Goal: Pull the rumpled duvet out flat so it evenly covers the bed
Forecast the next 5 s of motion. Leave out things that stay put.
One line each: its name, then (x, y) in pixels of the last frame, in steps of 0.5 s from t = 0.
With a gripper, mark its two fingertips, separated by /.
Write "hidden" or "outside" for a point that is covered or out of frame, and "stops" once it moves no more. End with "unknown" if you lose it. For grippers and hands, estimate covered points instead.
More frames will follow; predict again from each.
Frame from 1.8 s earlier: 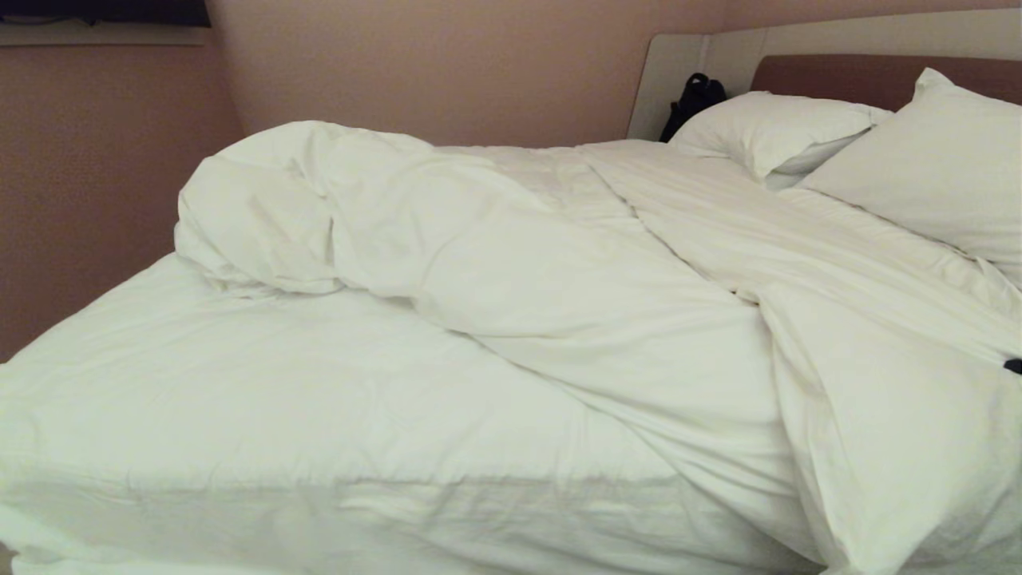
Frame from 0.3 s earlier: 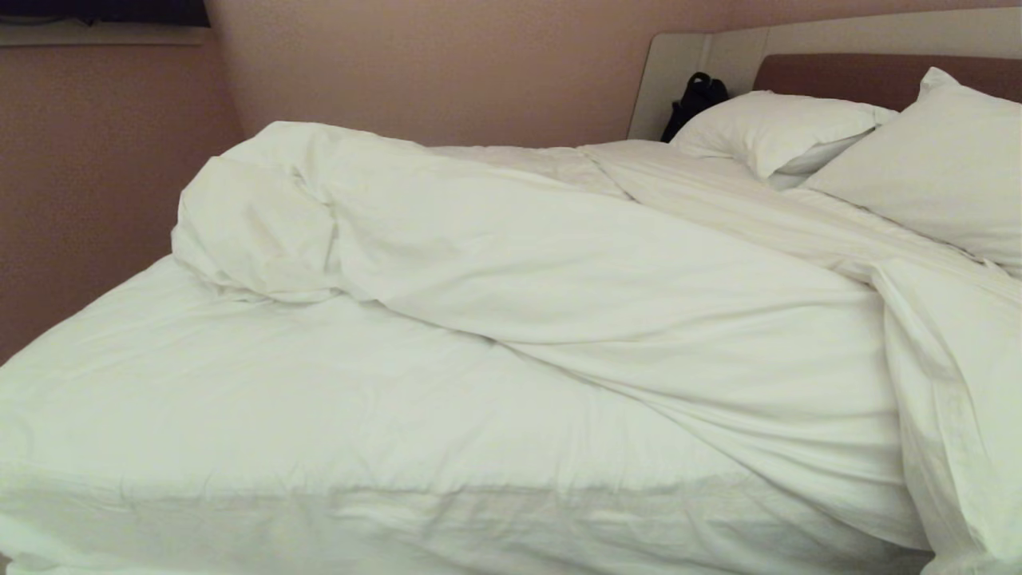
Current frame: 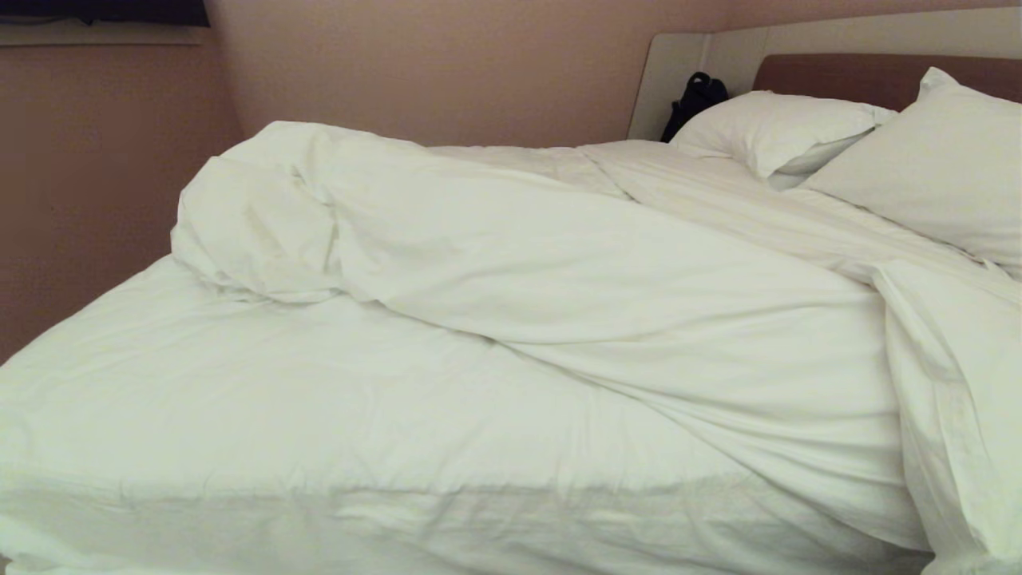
robot's right gripper: outside outside outside (1009, 368)/(1016, 388) outside outside outside (989, 237)/(989, 237) outside outside outside

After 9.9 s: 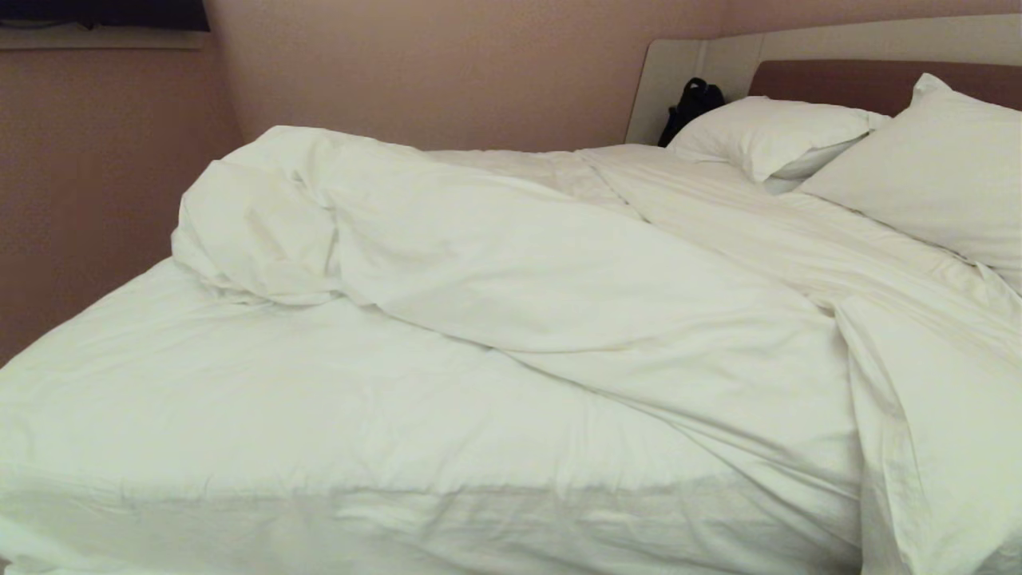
robot's left gripper: outside outside outside (186, 350)/(188, 349) (349, 298)/(351, 297) (426, 303)/(427, 302) (440, 317)/(441, 316) (438, 322)/(463, 301) (471, 313)/(501, 274) (473, 336)/(507, 293) (460, 343)/(495, 300)

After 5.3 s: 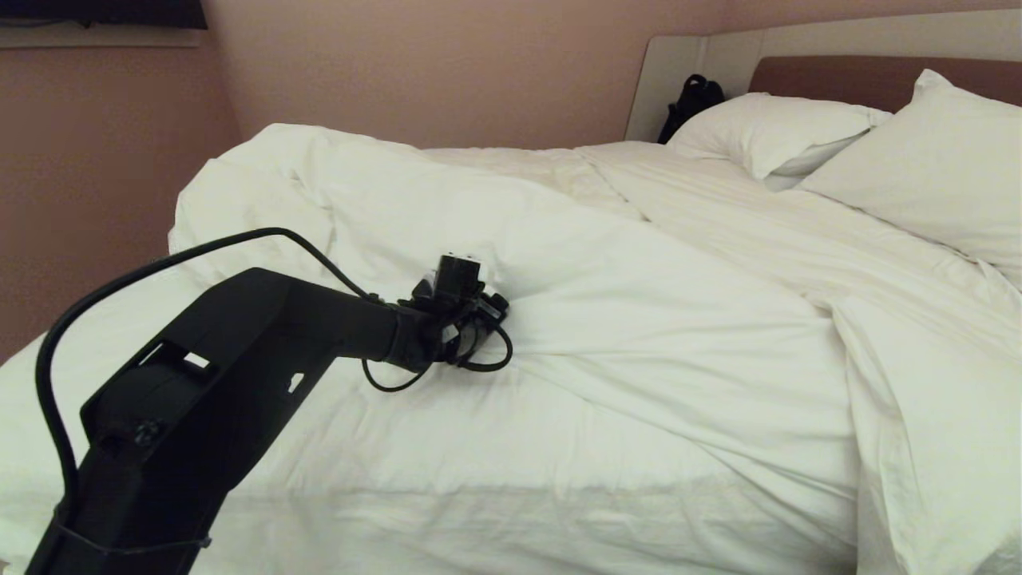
white duvet: (653, 311) (653, 311) (653, 311) (653, 311) (653, 311) (653, 311) (653, 311) (653, 311) (652, 311) (645, 314) (634, 320)
robot's left gripper: (459, 347)/(495, 304) (445, 344)/(482, 296) (458, 340)/(493, 294) (470, 336)/(505, 292) (481, 320)/(514, 274) (481, 316)/(517, 271) (484, 311)/(514, 274) (498, 293)/(499, 291) (490, 298)/(492, 296) (469, 296)/(470, 293) (446, 285)/(448, 283)

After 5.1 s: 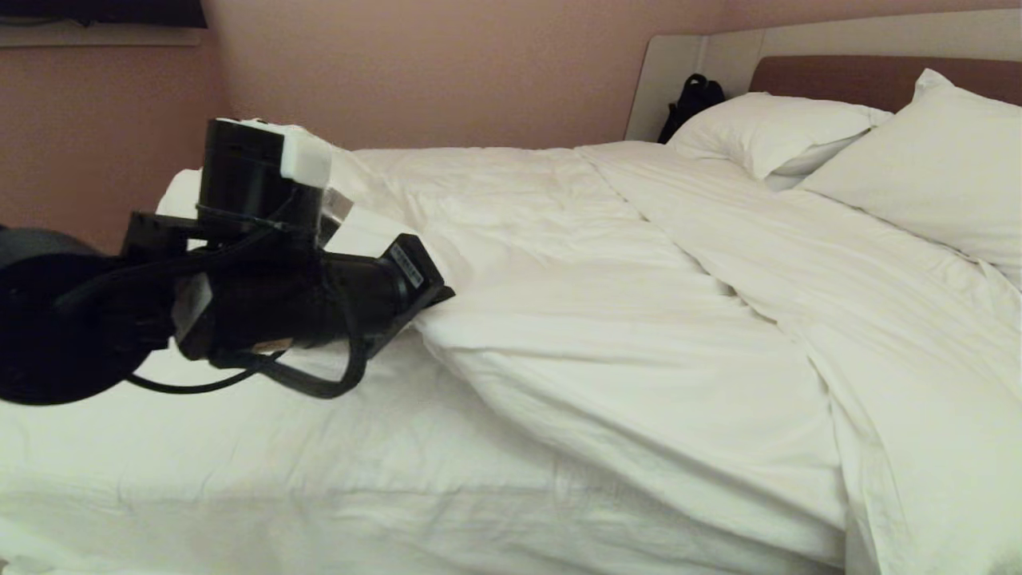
white duvet: (632, 321) (619, 329) (607, 335) stops
robot's left gripper: (443, 294)/(446, 291) (456, 387)/(459, 385) (490, 467)/(494, 466) (479, 460)/(524, 447) (368, 371)/(433, 335) (182, 298)/(253, 236) (92, 263)/(135, 223) (97, 256)/(99, 254) (132, 273)/(133, 272) (159, 273)/(160, 271) (184, 286)/(185, 285)

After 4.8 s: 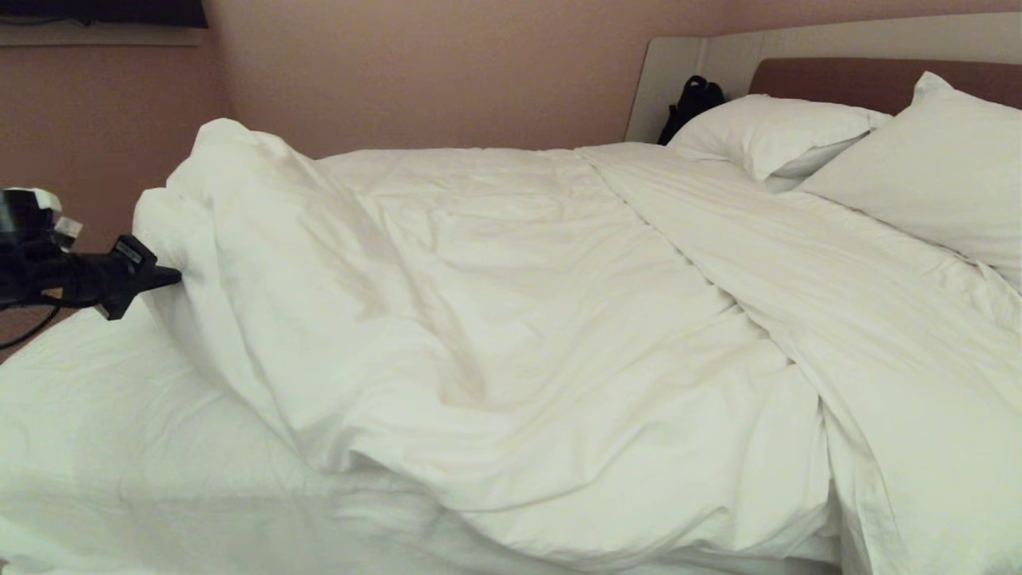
robot's left gripper: (174, 277)/(175, 276) (189, 302)/(201, 281) (166, 296)/(190, 256) (139, 296)/(169, 248) (176, 324)/(207, 276) (240, 333)/(274, 289) (263, 328)/(295, 282) (269, 318)/(289, 290) (279, 306)/(281, 304) (252, 276)/(253, 274) (168, 219)/(169, 216)

